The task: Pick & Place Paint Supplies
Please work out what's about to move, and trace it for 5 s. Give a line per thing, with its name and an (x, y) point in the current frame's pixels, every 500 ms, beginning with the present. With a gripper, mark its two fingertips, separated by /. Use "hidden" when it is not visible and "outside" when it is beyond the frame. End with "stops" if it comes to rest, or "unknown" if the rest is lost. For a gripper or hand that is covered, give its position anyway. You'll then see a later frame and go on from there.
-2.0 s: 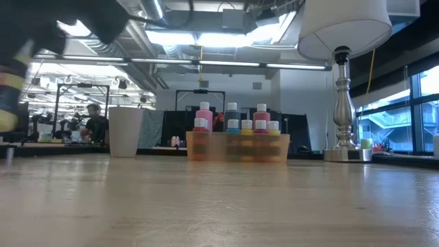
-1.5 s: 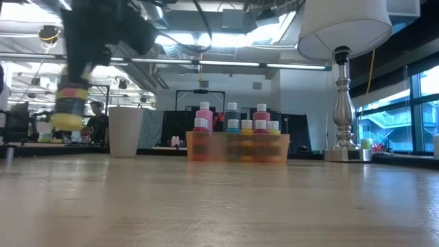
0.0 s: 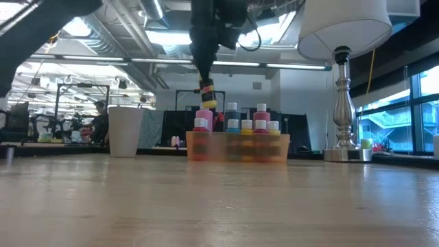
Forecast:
yellow paint bottle: (207, 91) (215, 103) (217, 105) (217, 120) (217, 129) (218, 135) (218, 138) stops
robot's left gripper: (204, 83)/(203, 81) (212, 96)/(211, 95) (216, 96)/(214, 96) (214, 110)/(213, 109) (217, 123)/(215, 122) (216, 125)/(214, 124) (216, 125)/(214, 124) (219, 131)/(217, 130) (218, 136)/(216, 135) (217, 137)/(215, 137) (216, 129)/(214, 129)

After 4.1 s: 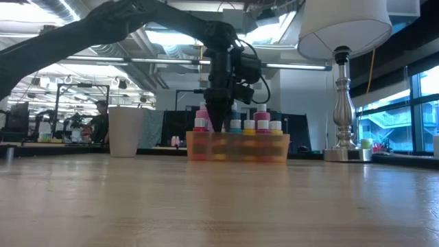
robot's left gripper: (218, 136)/(216, 135) (217, 136)/(215, 136) (217, 126)/(215, 126) (210, 81)/(209, 80) outside outside outside outside outside (109, 15)/(109, 15) (113, 34)/(113, 34)
robot's right gripper: outside outside outside outside outside outside outside outside (372, 5)/(372, 5) outside (397, 10)/(397, 10)

